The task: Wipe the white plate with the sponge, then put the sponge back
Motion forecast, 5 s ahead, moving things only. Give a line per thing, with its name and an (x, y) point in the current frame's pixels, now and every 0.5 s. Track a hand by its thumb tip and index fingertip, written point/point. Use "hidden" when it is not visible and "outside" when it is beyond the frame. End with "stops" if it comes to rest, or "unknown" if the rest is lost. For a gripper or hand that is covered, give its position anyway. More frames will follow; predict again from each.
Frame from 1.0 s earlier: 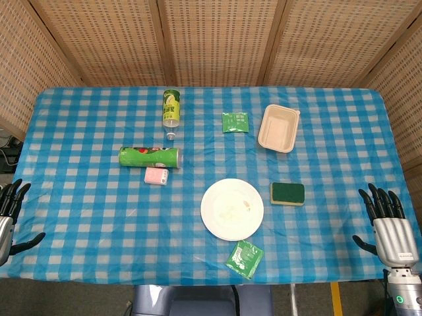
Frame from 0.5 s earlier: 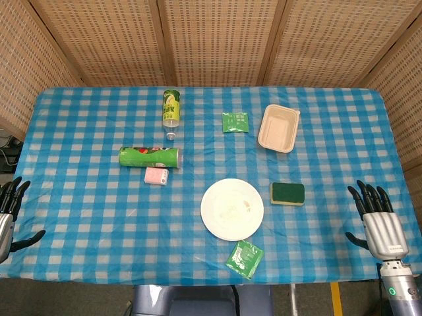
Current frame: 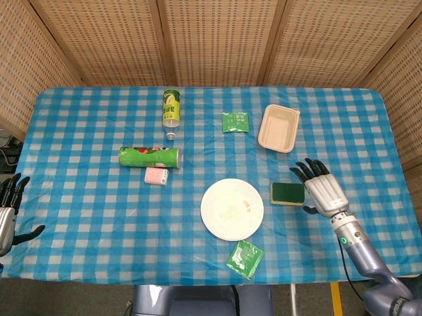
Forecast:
green and yellow sponge: (288, 194) (288, 194) (288, 194) (290, 194) (268, 194) (240, 208) (235, 212) (238, 213) stops
right robot hand: (304, 207)/(291, 169) (278, 208)/(260, 175) (279, 206)/(266, 176) (279, 203)/(271, 177) (258, 203)/(252, 181) (233, 218)/(225, 198) (228, 223)/(220, 204) (231, 224)/(223, 205) stops

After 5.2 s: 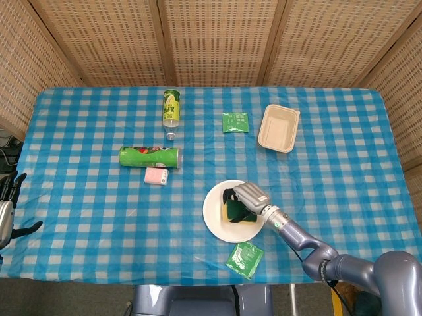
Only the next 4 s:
green and yellow sponge: (240, 211) (238, 205) (239, 207) (235, 202) (238, 205) (241, 211) (245, 201) (267, 186) (278, 185)
right robot hand: (231, 221)/(224, 203) (229, 215)/(224, 196) (230, 217)/(225, 198) (225, 212)/(221, 192) (228, 213)/(226, 194) (231, 220)/(228, 201) (235, 210)/(232, 190) (260, 197)/(253, 175) (274, 197)/(262, 167)

